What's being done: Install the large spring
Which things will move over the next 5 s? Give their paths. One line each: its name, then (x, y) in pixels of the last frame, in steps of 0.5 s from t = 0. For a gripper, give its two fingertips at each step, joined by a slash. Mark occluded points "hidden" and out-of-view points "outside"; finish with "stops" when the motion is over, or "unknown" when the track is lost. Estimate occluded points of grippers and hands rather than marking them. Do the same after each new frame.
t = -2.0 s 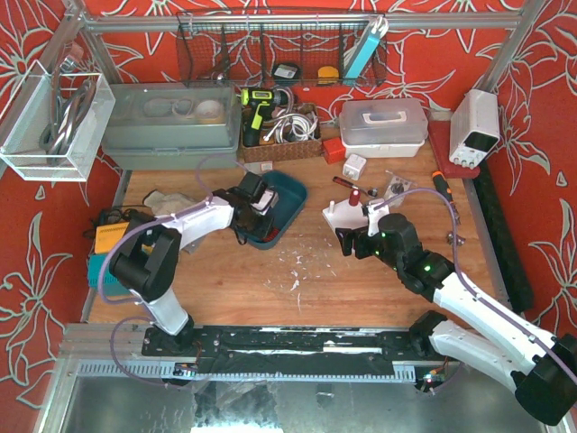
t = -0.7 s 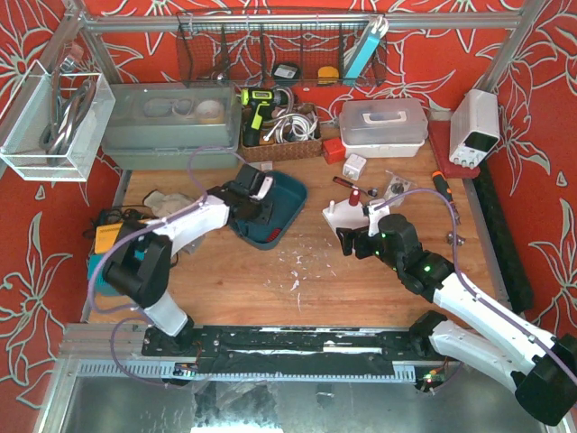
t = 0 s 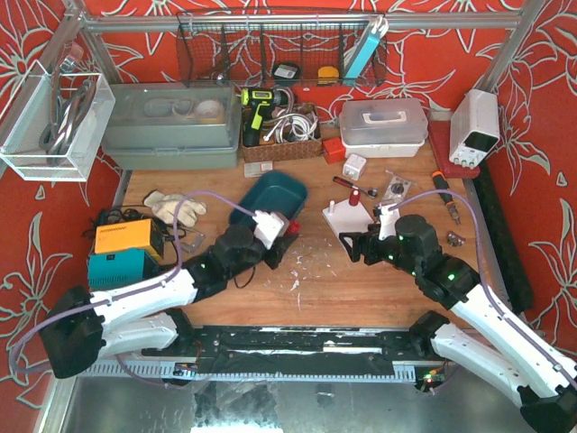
large red spring: (292, 229) (301, 256) (301, 264) (305, 262) (311, 255) (323, 226) hidden hidden hidden hidden hidden
robot's left gripper: (289, 227)/(297, 235) (299, 259)/(304, 268) (301, 258)/(306, 268) (301, 258)/(307, 269) (295, 241)/(312, 264) (269, 223)/(298, 242) (256, 220)/(288, 233) stops
robot's right gripper: (340, 235)/(367, 228) (317, 254)/(331, 248) (298, 265)/(313, 255) (297, 265)/(305, 260) (304, 256)/(312, 251) (331, 210)/(341, 207) (331, 198)/(341, 195) (327, 197)/(337, 194) stops

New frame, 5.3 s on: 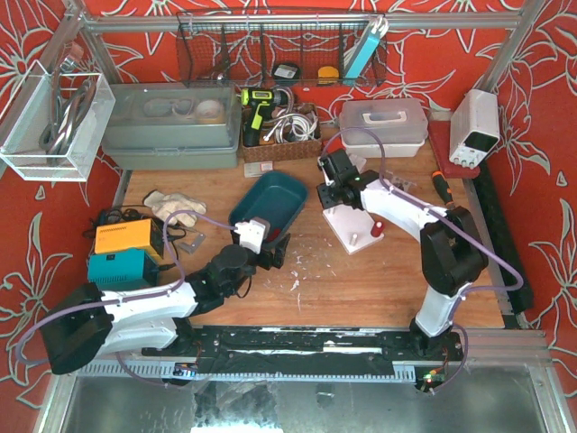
robot's left gripper: (257, 220)/(289, 235) (258, 222)/(289, 236) (258, 222)/(289, 236) (258, 222)/(289, 236) (258, 221)/(289, 236) (257, 221)/(289, 236) (257, 222)/(287, 235) (264, 216)/(289, 223) (258, 206)/(277, 208) (268, 219)/(281, 222) (270, 227)/(282, 229)
robot's right gripper: (326, 194)/(335, 191) (327, 186)/(336, 183) (329, 196)/(339, 193) (329, 197)/(338, 194) (330, 200)/(339, 196) (329, 205)/(338, 202) (333, 202)/(355, 194) (348, 229)/(381, 218) (348, 239)/(378, 237) (370, 237)/(404, 236) (376, 238)/(411, 237)

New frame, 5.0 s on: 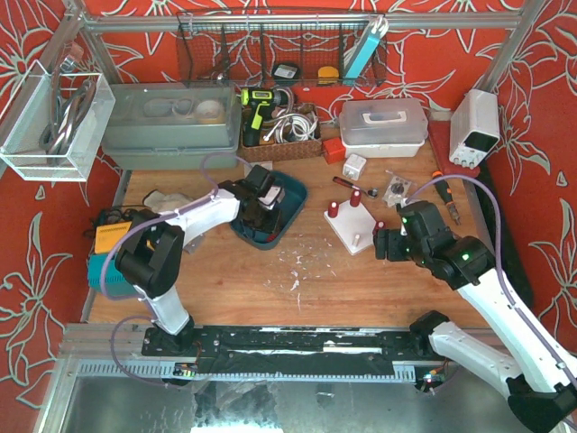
robot's left gripper: (270, 227)/(282, 229) (264, 230)/(276, 233) (262, 222)/(275, 225) (265, 232)/(279, 234) (261, 230)/(272, 233) (262, 226)/(274, 229) (260, 216)/(279, 222) (265, 215)/(281, 221) (262, 219)/(277, 225) (264, 223)/(272, 226) (275, 198)/(284, 201)
robot's right gripper: (376, 238)/(411, 237) (380, 240)/(416, 240) (381, 242)/(418, 241) (381, 242)/(417, 241) (382, 242)/(418, 242) (382, 243)/(419, 242) (386, 245)/(423, 242) (388, 245)/(425, 241) (389, 245)/(426, 241) (387, 245)/(425, 242) (366, 232)/(400, 229)

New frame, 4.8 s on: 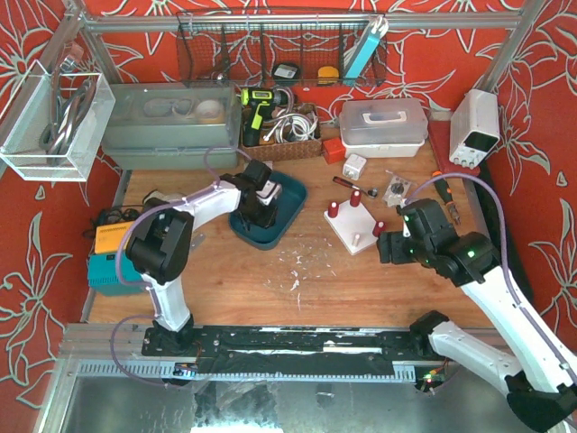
large red spring: hidden hidden (307, 215) (315, 212) (325, 210) (333, 207) hidden hidden hidden (356, 241) (356, 241)
robot's left gripper: (265, 220)/(273, 223) (290, 191)/(298, 196) (305, 219)/(309, 228) (309, 215)/(313, 225) (306, 209)/(315, 226) (276, 201)/(302, 224) (253, 207)/(284, 223) (249, 207)/(280, 223) (249, 207)/(281, 224) (248, 209)/(279, 226) (233, 205)/(267, 213)
robot's right gripper: (379, 243)/(414, 239) (347, 215)/(376, 213) (314, 202)/(333, 204) (300, 210)/(314, 212) (304, 213)/(312, 214) (337, 208)/(348, 208) (353, 228)/(364, 227) (354, 231)/(365, 231) (352, 232)/(363, 232) (352, 231)/(368, 229) (363, 207)/(401, 204)

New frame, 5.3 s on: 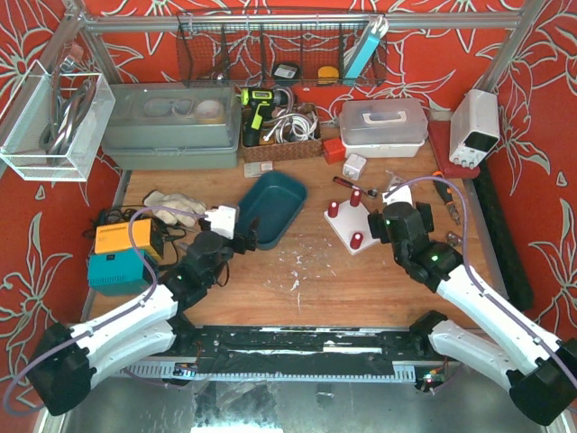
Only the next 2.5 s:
robot's left gripper: (222, 208)/(257, 216) (188, 212)/(221, 211) stops
robot's right gripper: (378, 210)/(417, 204) (401, 212)/(437, 211) stops

